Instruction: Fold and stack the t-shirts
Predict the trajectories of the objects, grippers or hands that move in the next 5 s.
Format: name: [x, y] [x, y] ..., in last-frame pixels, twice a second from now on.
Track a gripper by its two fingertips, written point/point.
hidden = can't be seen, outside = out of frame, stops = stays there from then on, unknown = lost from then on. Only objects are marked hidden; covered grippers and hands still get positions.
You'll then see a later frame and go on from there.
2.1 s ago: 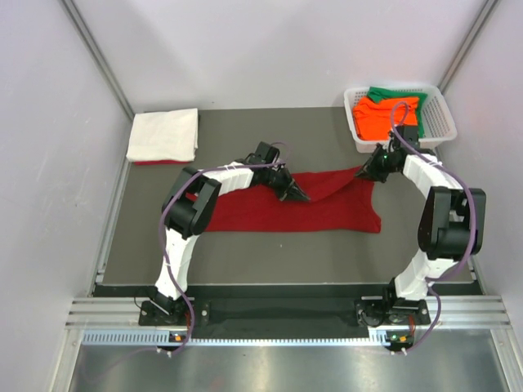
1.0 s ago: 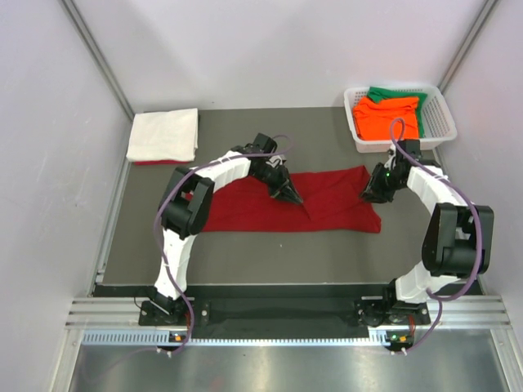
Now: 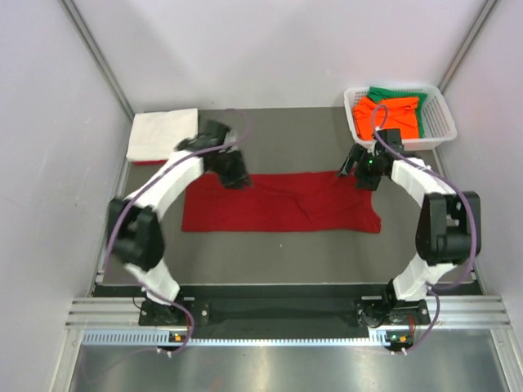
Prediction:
dark red t-shirt: [281, 201] [281, 201] [281, 201] [271, 205] [259, 211] [257, 212] [259, 210] [264, 198] [267, 180] stops
robot's left gripper: [244, 188]/[250, 186] [188, 230]/[196, 222] [183, 237]/[189, 228] [172, 235]/[172, 235] [154, 252]/[156, 245] [154, 220]/[158, 214] [182, 199]/[187, 195] [185, 181]/[189, 178] [186, 182]/[189, 179] [180, 180]/[184, 177] [182, 184]/[186, 181]
robot's right gripper: [337, 176]/[354, 186] [336, 191]/[356, 206] [339, 205]/[359, 220] [339, 213]/[359, 230] [339, 175]/[359, 185] [330, 173]/[348, 176] [332, 174]/[335, 174] [327, 135]/[327, 135] [313, 109]/[316, 110] [289, 118]/[303, 125] [232, 210]/[247, 220]

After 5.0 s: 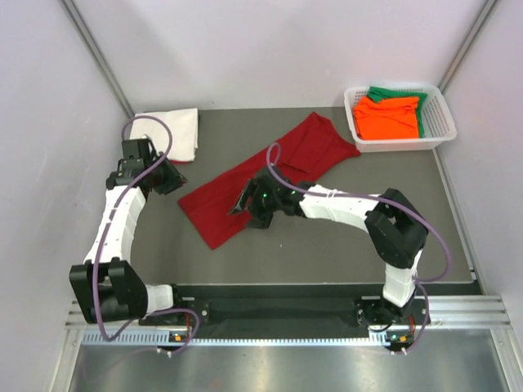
dark red t-shirt: [267, 180] [267, 180] [271, 185] [277, 194] [286, 207] [287, 208] [287, 208] [286, 208] [287, 205] [290, 196] [291, 194]
robot's left gripper: [182, 184]/[186, 180] [180, 183]/[183, 180] [179, 186]/[183, 183] [180, 189]/[185, 186] [217, 196]/[222, 194] [240, 198]/[244, 196] [240, 205]/[245, 203] [245, 201]/[249, 199] [247, 192]/[251, 190] [245, 194]/[251, 191] [244, 233]/[251, 229]
robot's right gripper: [230, 213]/[245, 224] [215, 241]/[225, 251] [213, 240]/[218, 245] [242, 261]/[242, 261] [299, 288]/[306, 289] [326, 200]/[346, 209] [326, 153]/[338, 160] [328, 151]/[342, 158] [325, 141]/[329, 143] [311, 121]/[315, 124] [308, 127]/[329, 134]

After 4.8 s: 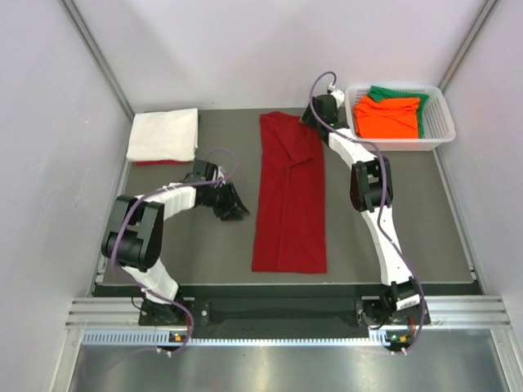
dark red t-shirt: [291, 194] [291, 194] [291, 194] [291, 194] [291, 198] [291, 207] [292, 198] [291, 181] stops
robot's left gripper: [243, 217]/[249, 213] [245, 239]/[252, 236] [246, 256]/[253, 253] [254, 267]/[261, 264] [259, 270]/[259, 270] [259, 288]/[259, 288] [263, 249]/[263, 249] [271, 190]/[271, 190] [262, 182]/[262, 182] [258, 180]/[260, 178] [271, 196]/[273, 195]
robot's right gripper: [303, 117]/[316, 123] [319, 130]/[345, 136] [317, 232]/[337, 238] [310, 255]/[324, 260] [322, 264]/[323, 265] [330, 276]/[330, 276] [332, 268]/[332, 268] [322, 195]/[322, 195] [317, 182]/[317, 182] [318, 179]/[323, 183] [318, 193]/[328, 197]

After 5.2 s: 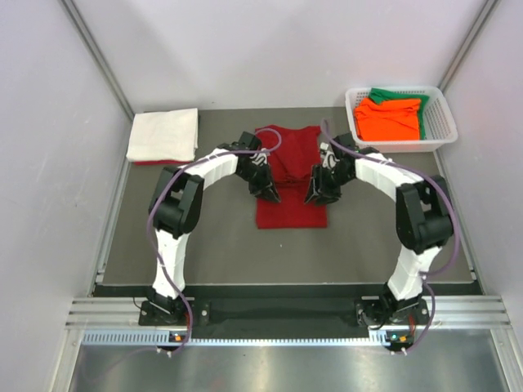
robot's left gripper: [277, 201]/[279, 200] [262, 165]/[264, 165] [265, 210]/[265, 210] [274, 185]/[275, 184] [272, 200]/[273, 199] [269, 196]/[272, 194] [261, 201]/[267, 197] [259, 221]/[267, 211] [261, 239]/[265, 227] [257, 230]/[258, 221] [257, 230]/[258, 218]
robot's right gripper: [306, 202]/[315, 204] [312, 148]/[323, 152] [312, 218]/[317, 221] [313, 170]/[320, 173] [307, 131]/[309, 132] [313, 135]/[314, 136] [313, 123]/[325, 126] [314, 172]/[329, 181] [322, 223]/[331, 237] [321, 223]/[325, 234] [320, 220]/[323, 230]

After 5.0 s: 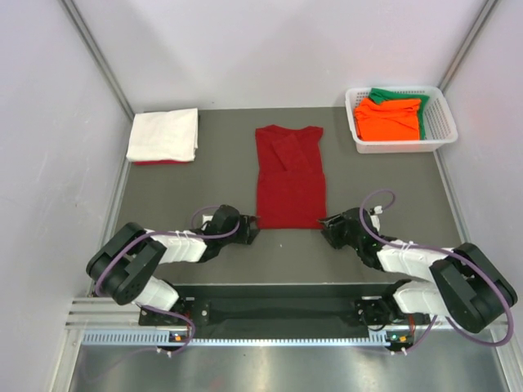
dark red t-shirt: [290, 177] [290, 177] [291, 190] [288, 217] [285, 201] [282, 190] [281, 184] [281, 181] stops
robot's left gripper: [257, 230]/[258, 218] [259, 226]/[259, 226] [260, 238]/[260, 238] [267, 277]/[267, 277] [255, 224]/[255, 224] [245, 182]/[245, 182] [243, 164]/[243, 164] [243, 157]/[243, 157] [252, 162]/[253, 161] [273, 167]/[274, 166] [269, 165]/[271, 163]
robot's right gripper: [320, 220]/[323, 230] [322, 222]/[323, 227] [325, 237]/[325, 237] [330, 258]/[330, 258] [332, 219]/[332, 219] [305, 164]/[305, 164] [301, 147]/[301, 148] [304, 144]/[306, 146] [296, 144]/[301, 149] [299, 155]/[301, 157] [308, 146]/[313, 149]

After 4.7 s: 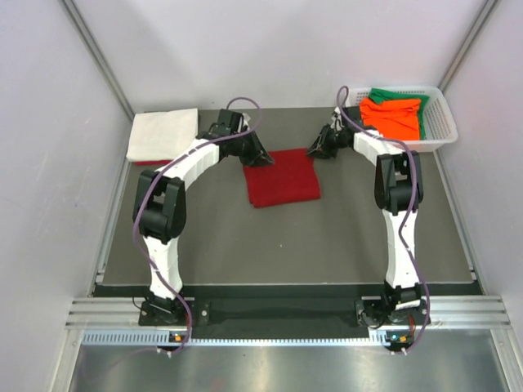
robot's left gripper: [271, 163]/[273, 162] [270, 177]/[272, 175] [266, 192]/[267, 191] [271, 204]/[272, 203] [236, 194]/[241, 192] [205, 209]/[209, 204] [188, 220]/[193, 212] [190, 215]/[198, 205] [214, 184]/[222, 172] [238, 180]/[245, 161] [246, 189]/[254, 170]
robot's right gripper: [306, 154]/[309, 156] [298, 162]/[302, 165] [309, 179]/[313, 182] [298, 196]/[301, 200] [316, 191]/[327, 193] [279, 237]/[288, 209] [271, 219]/[266, 196] [266, 203]/[265, 200] [270, 195]/[270, 195] [273, 197]/[273, 196] [274, 192]/[274, 191]

